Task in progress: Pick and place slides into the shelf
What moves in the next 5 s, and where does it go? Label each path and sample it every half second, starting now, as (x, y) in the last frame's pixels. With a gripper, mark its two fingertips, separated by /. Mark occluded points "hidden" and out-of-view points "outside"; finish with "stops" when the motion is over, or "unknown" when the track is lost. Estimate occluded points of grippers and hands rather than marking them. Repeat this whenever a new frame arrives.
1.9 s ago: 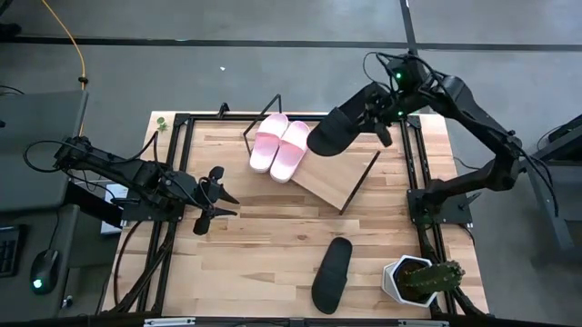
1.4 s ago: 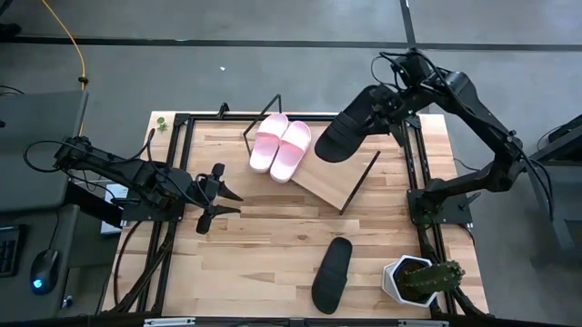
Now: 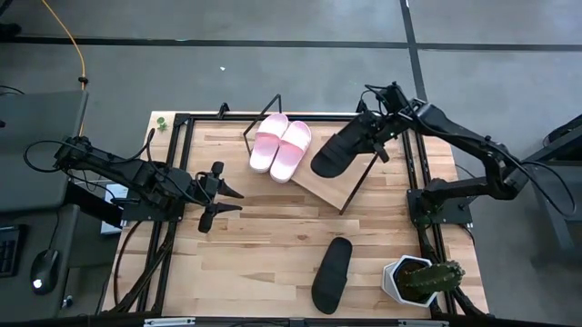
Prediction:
black slide: (343, 146) (341, 150) (339, 161) (340, 160) (341, 162) (342, 166) (344, 170) (345, 176) (347, 181) stops
robot's right gripper: (347, 152)/(347, 152) (344, 157)/(344, 157) (341, 167)/(341, 167) (341, 167)/(341, 167) (343, 170)/(343, 170) (345, 172)/(345, 172) (346, 174)/(346, 174) (344, 179)/(344, 179) (346, 182)/(346, 182) stops

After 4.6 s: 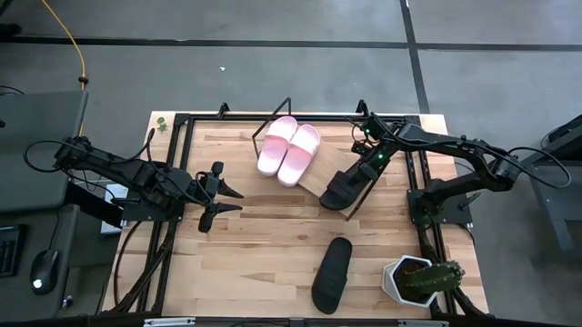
robot's left gripper: (243, 198)/(242, 207) (243, 198)/(242, 207) (243, 198)/(242, 207) (243, 198)/(242, 207) (243, 202)/(241, 211) (256, 218)/(253, 226) (259, 229)/(255, 237) (261, 226)/(256, 235) (262, 222)/(257, 230) stops
robot's right gripper: (348, 184)/(348, 184) (348, 185)/(349, 183) (350, 181)/(351, 178) (345, 168)/(345, 166) (342, 166)/(343, 163) (339, 163)/(340, 160) (338, 171)/(338, 167) (329, 194)/(328, 190) (331, 216)/(330, 212) (329, 228)/(328, 223) (330, 246)/(330, 241)

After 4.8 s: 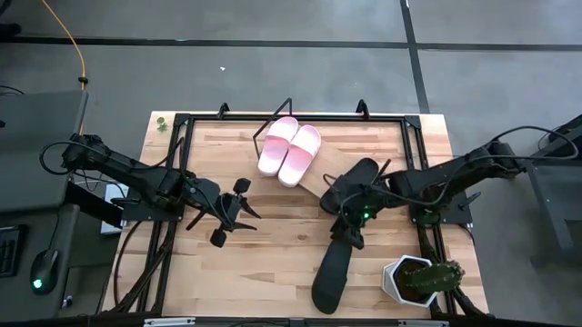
robot's right gripper: (331, 238)/(331, 233) (329, 259)/(329, 254) (328, 272)/(328, 266) (331, 276)/(331, 271) (333, 275)/(334, 268) (333, 278)/(334, 271) (331, 285)/(332, 278) (331, 282)/(331, 281) (331, 281)/(331, 281) (331, 280)/(331, 280) (327, 276)/(327, 276)

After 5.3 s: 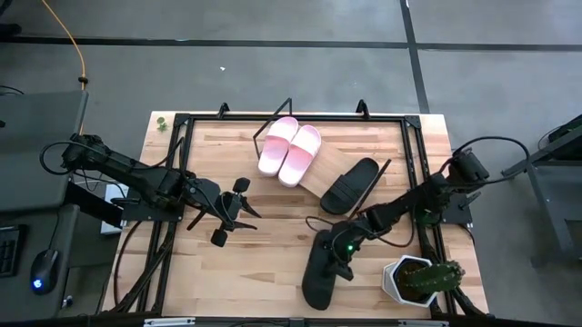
black slide: (321, 270) (314, 259) (307, 233) (311, 195) (320, 164) (326, 153) (328, 154) (328, 157) (326, 162) (324, 167) (324, 171)
robot's right gripper: (322, 277)/(322, 277) (315, 269)/(315, 269) (308, 246)/(308, 246) (310, 209)/(310, 209) (317, 175)/(317, 175) (323, 163)/(323, 163) (324, 163)/(324, 163) (324, 164)/(324, 164) (322, 167)/(322, 167) (320, 172)/(320, 172) (321, 176)/(321, 176)

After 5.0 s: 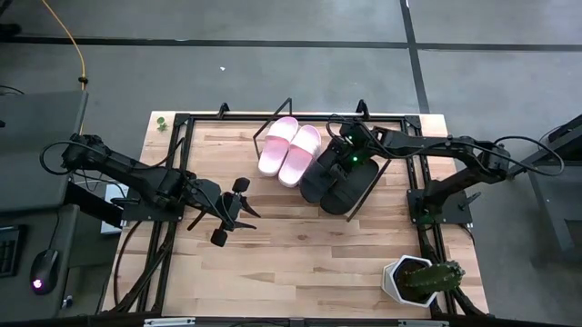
robot's left gripper: (260, 218)/(256, 227) (260, 218)/(256, 227) (260, 218)/(256, 227) (260, 218)/(256, 227) (260, 218)/(256, 227) (260, 218)/(256, 227) (260, 218)/(256, 227) (261, 215)/(258, 224) (270, 185)/(268, 194) (272, 159)/(271, 168) (278, 141)/(278, 150)
robot's right gripper: (321, 176)/(321, 176) (322, 177)/(322, 177) (321, 179)/(321, 179) (321, 177)/(321, 177) (321, 172)/(323, 169) (320, 177)/(322, 173) (321, 170)/(323, 166) (314, 156)/(315, 151) (323, 143)/(323, 137) (336, 138)/(335, 130) (319, 128)/(319, 121)

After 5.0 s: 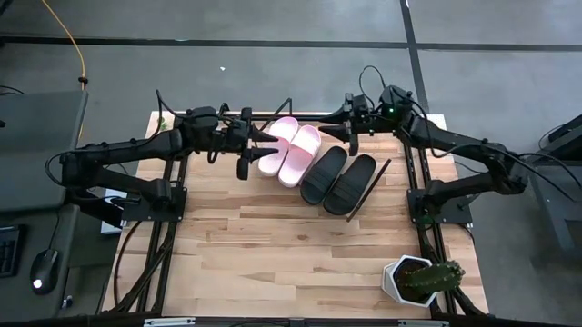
robot's left gripper: (278, 141)/(278, 150) (285, 139)/(285, 148) (259, 135)/(259, 144) (235, 137)/(235, 147) (230, 145)/(230, 154) (227, 147)/(227, 156) (224, 152)/(224, 160) (225, 156)/(224, 163) (228, 167)/(226, 175) (231, 171)/(231, 179) (230, 172)/(229, 180)
robot's right gripper: (319, 128)/(319, 121) (304, 129)/(304, 121) (323, 142)/(322, 133) (341, 153)/(341, 143) (374, 150)/(374, 141) (386, 156)/(385, 147) (385, 161)/(384, 153) (385, 165)/(384, 157) (381, 165)/(380, 157) stops

